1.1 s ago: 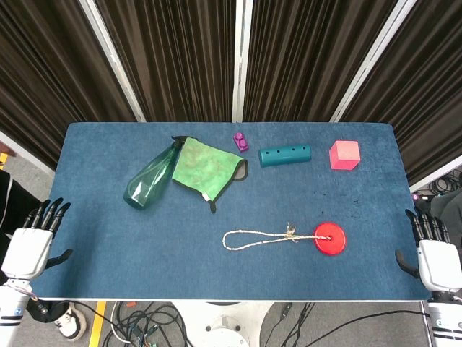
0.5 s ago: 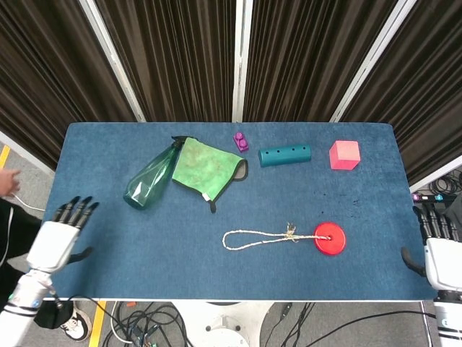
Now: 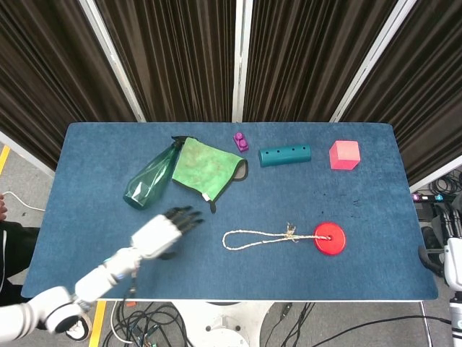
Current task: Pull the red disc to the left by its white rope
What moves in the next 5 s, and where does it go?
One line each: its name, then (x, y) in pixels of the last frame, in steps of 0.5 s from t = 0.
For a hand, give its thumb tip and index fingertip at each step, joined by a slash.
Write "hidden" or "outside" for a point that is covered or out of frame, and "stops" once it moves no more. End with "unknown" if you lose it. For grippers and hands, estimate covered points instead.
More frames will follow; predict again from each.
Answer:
red disc: (329, 239) (329, 239) (328, 239) (315, 238) (283, 238) (264, 237) (182, 232) (125, 231) (119, 231) stops
white rope: (274, 238) (274, 238) (273, 238) (262, 238) (238, 242) (213, 233) (130, 226) (73, 224) (88, 222) (110, 217) (117, 215)
left robot hand: (177, 254)/(204, 220) (207, 262)/(239, 239) (206, 263)/(235, 244) (193, 262)/(223, 240) (187, 255)/(213, 235) (160, 239)/(168, 229) (74, 230)/(79, 219) (19, 226)/(23, 217) (70, 224)/(72, 213) (114, 239)/(125, 206) (112, 247)/(124, 202)
right robot hand: (421, 247)/(436, 205) (428, 247)/(447, 207) (430, 248)/(449, 208) (425, 247)/(444, 207) (423, 247)/(441, 207) (420, 247)/(436, 206) (417, 246)/(433, 205) stops

